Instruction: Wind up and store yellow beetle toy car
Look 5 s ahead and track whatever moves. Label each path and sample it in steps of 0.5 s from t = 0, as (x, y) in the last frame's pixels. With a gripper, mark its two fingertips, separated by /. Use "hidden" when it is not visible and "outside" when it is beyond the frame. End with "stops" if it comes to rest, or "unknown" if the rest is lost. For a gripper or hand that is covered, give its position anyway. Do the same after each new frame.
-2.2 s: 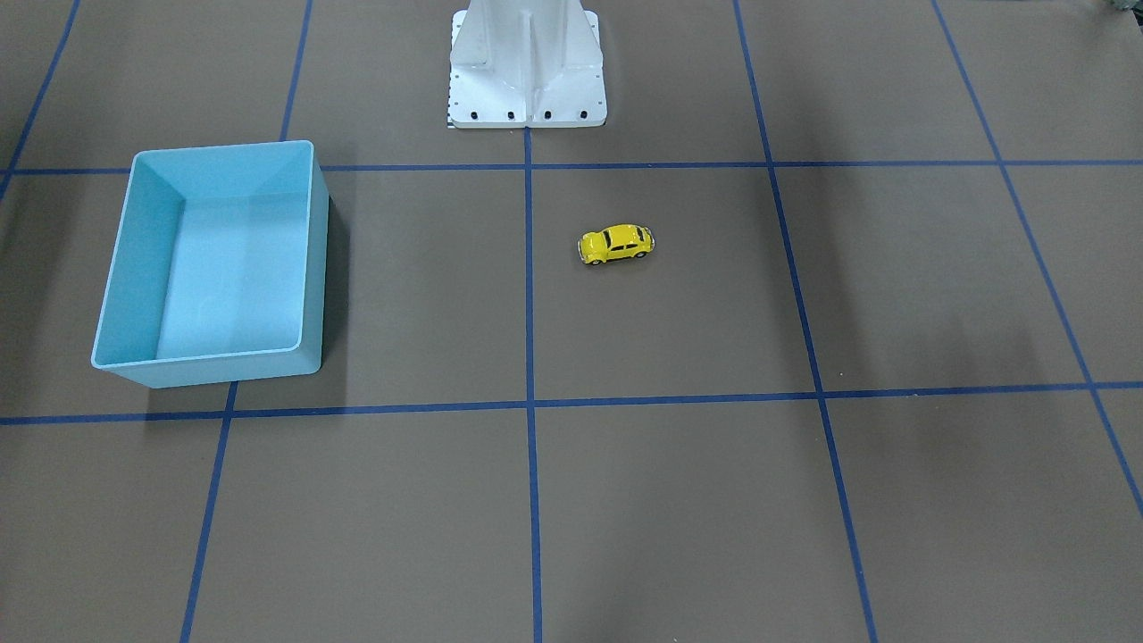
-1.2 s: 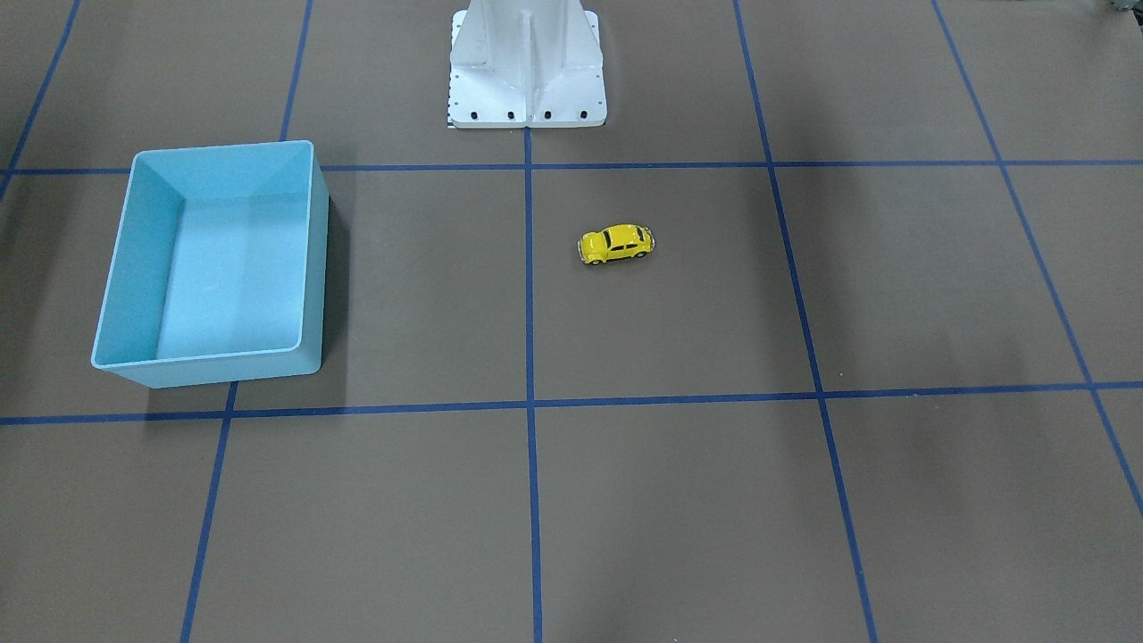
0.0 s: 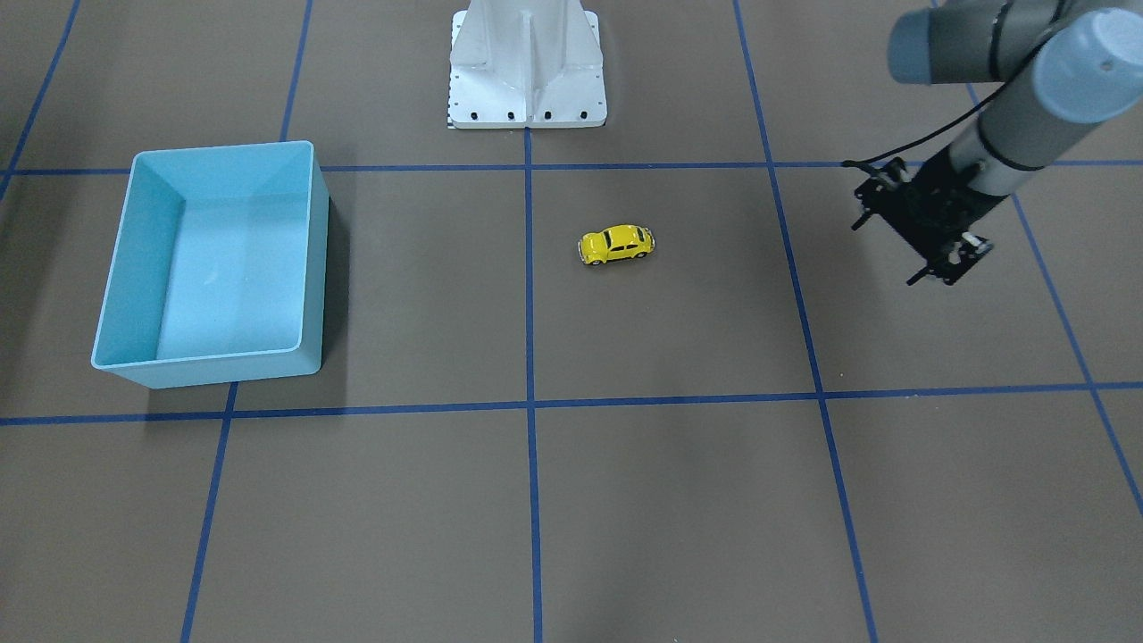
robot's left gripper: (903, 279)/(853, 229) (734, 268)/(703, 214) (687, 269)/(670, 215) (633, 291)/(626, 235) (607, 273)/(598, 223) (606, 267)/(596, 221) (603, 268)/(593, 223) (602, 272)/(591, 230) (605, 275)/(593, 234) (602, 267)/(595, 241) (600, 264)/(591, 237)

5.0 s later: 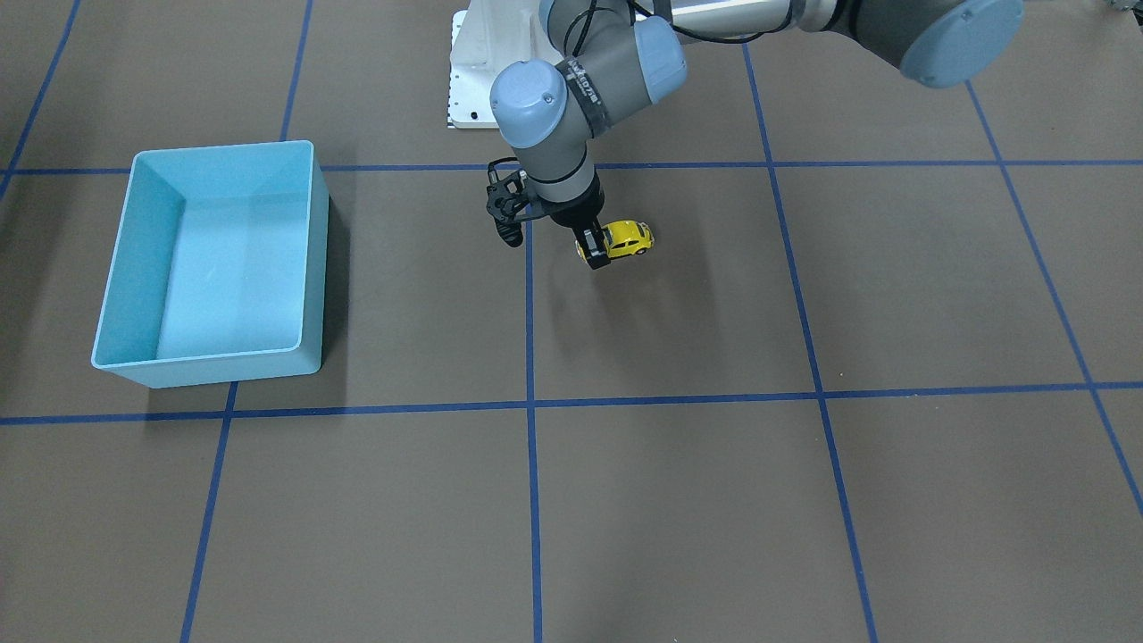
yellow beetle toy car: (614, 239) (674, 272) (733, 305) (777, 330) (785, 334) (792, 336) (799, 338) (809, 336) (820, 334) (831, 332) (840, 329)
robot's left gripper: (601, 265)/(593, 238) (676, 313)/(670, 282) (748, 348)/(743, 316) (763, 348)/(758, 317) (770, 352)/(766, 321) (769, 355)/(766, 325) (779, 355)/(776, 325) (787, 354)/(783, 325) (799, 355)/(795, 326) (810, 352)/(806, 324) (819, 347)/(813, 318)

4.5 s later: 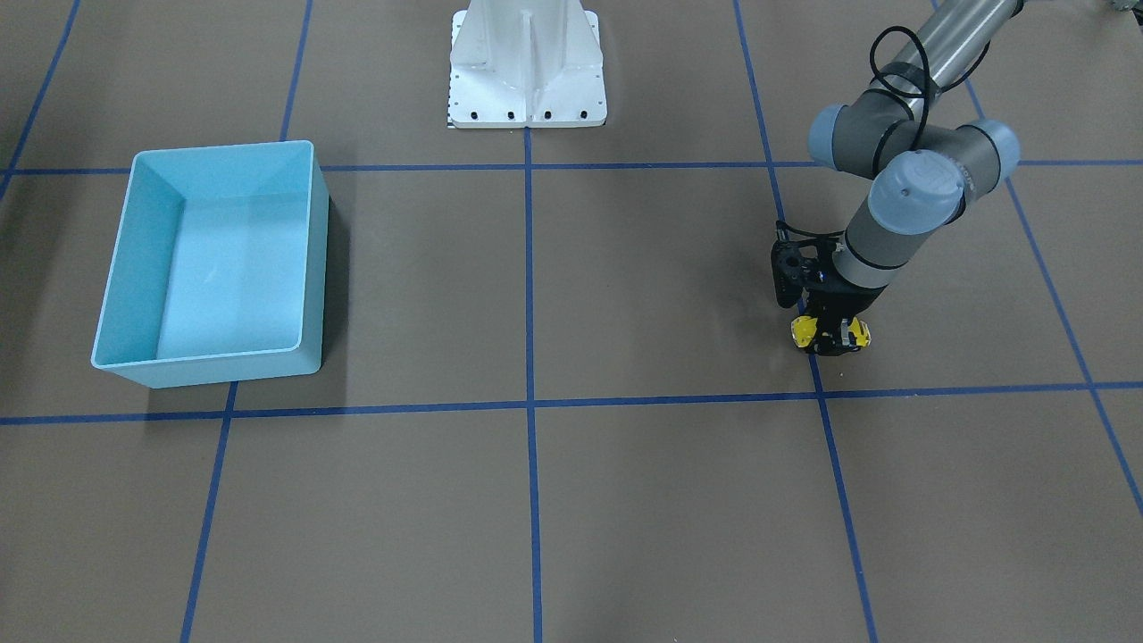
yellow beetle toy car: (831, 332) (839, 329) (847, 326) (854, 323) (862, 320) (871, 317) (879, 315) (888, 312) (895, 310) (781, 312) (584, 316)
robot's left gripper: (810, 353)/(805, 324) (818, 347)/(813, 318) (826, 345)/(820, 316) (832, 343)/(826, 314) (840, 339)/(834, 310) (848, 336)/(842, 307) (857, 332)/(851, 304) (868, 329)/(862, 301) (877, 326)/(871, 298) (883, 333)/(874, 287) (887, 336)/(877, 284)

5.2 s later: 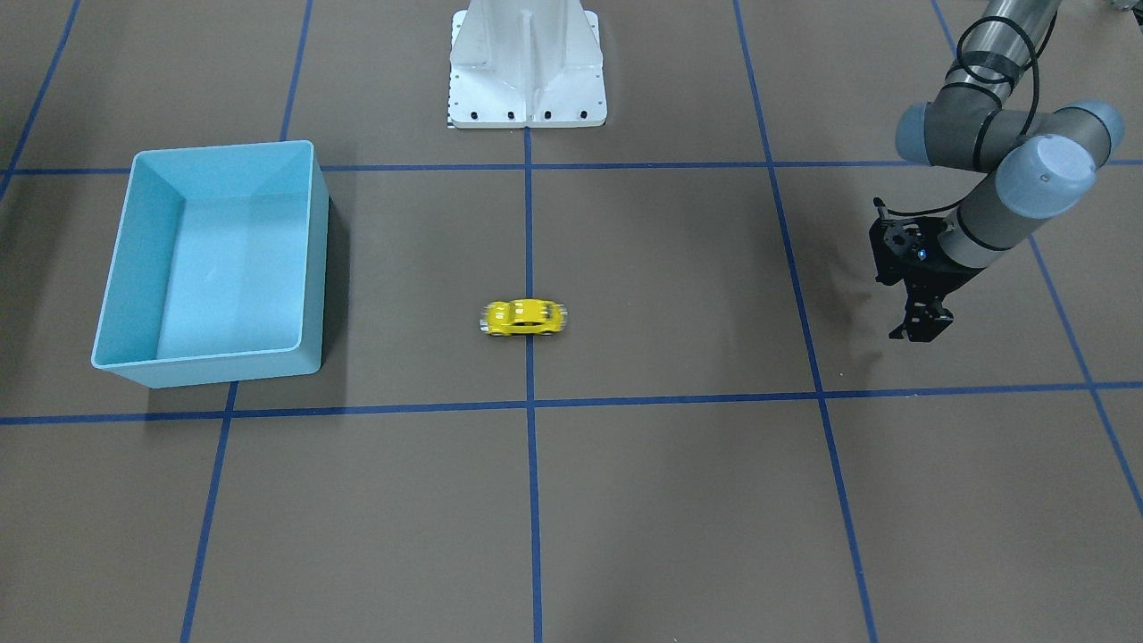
yellow beetle toy car: (523, 318) (390, 316) (380, 316) stops
robot's left gripper: (892, 337)/(881, 286) (920, 343)/(899, 291) (1004, 351)/(957, 300) outside/(1096, 281) outside/(1140, 217) outside/(1140, 194) outside/(1139, 190) outside/(1139, 190) outside/(1140, 191) outside/(1141, 196) outside/(1141, 202)
robot's right gripper: outside outside outside outside outside outside (92, 226)/(16, 283) (187, 240)/(140, 306) (267, 248)/(238, 313) (329, 237)/(314, 296) (363, 238)/(359, 291)

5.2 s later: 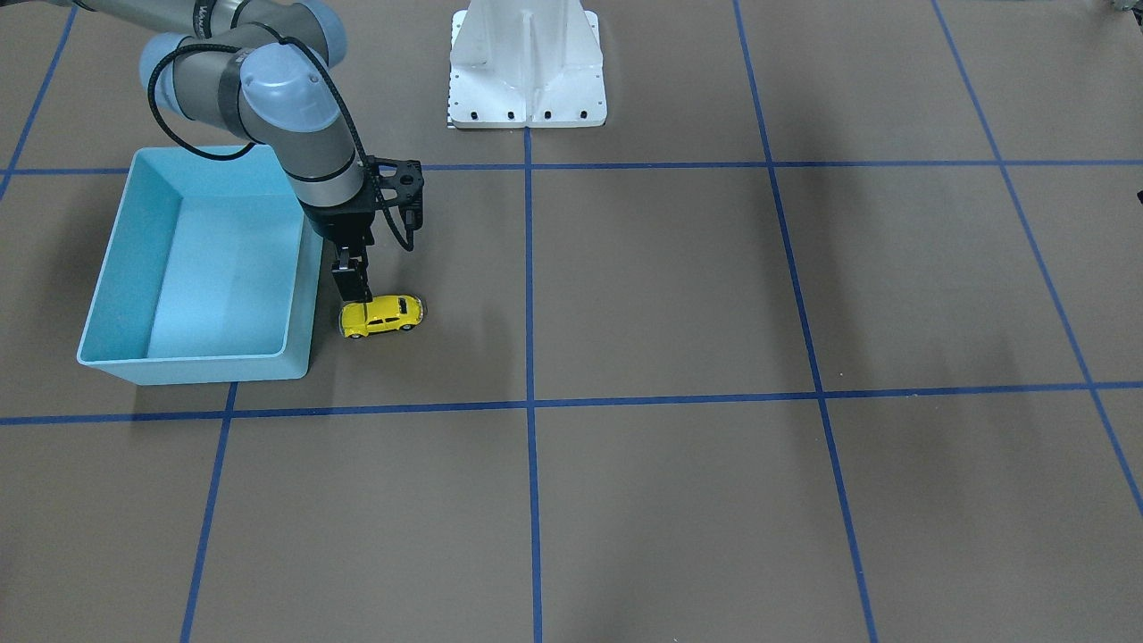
yellow beetle toy car: (380, 316) (380, 316) (380, 316) (382, 315) (390, 313) (397, 310) (380, 297) (341, 279) (291, 272) (241, 266) (238, 266)
robot's right gripper: (363, 244)/(361, 297) (361, 272)/(361, 325) (373, 283)/(376, 337) (377, 281)/(381, 333) (378, 289)/(382, 339) (387, 303)/(388, 329) (420, 283)/(420, 310) (323, 257)/(320, 288) (207, 223)/(205, 253) (218, 243)/(219, 271) (251, 244)/(251, 271)

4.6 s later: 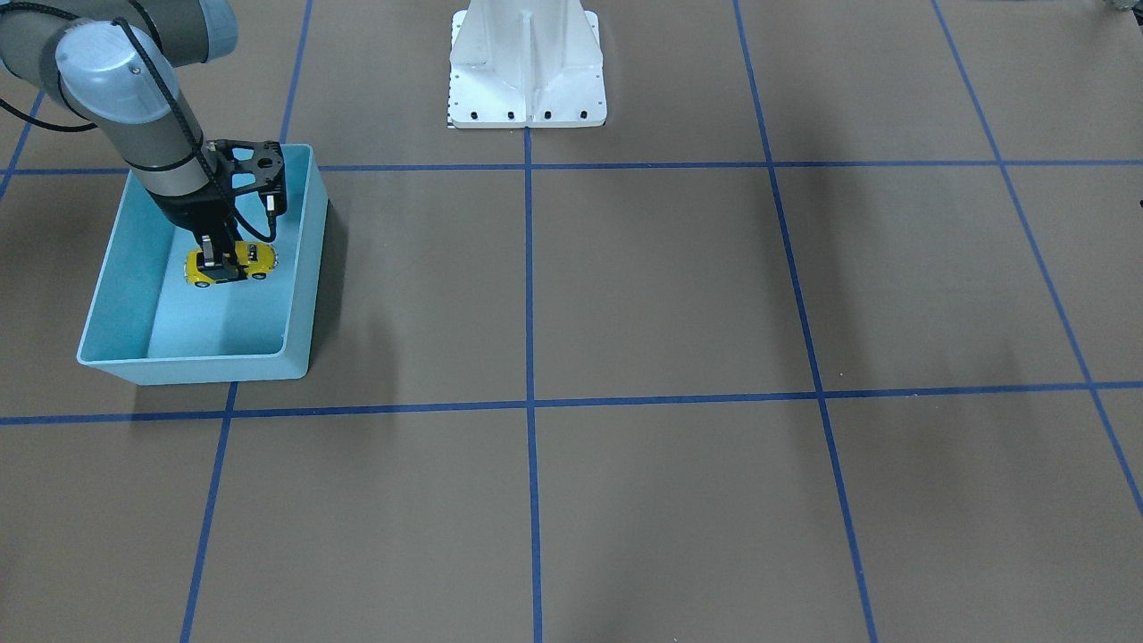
yellow beetle toy car: (230, 264) (240, 266) (249, 268) stops
robot's right gripper: (230, 246)/(230, 273) (251, 243)/(251, 270) (251, 238)/(251, 273) (240, 221)/(237, 276) (158, 195)/(123, 256) outside outside outside outside outside outside

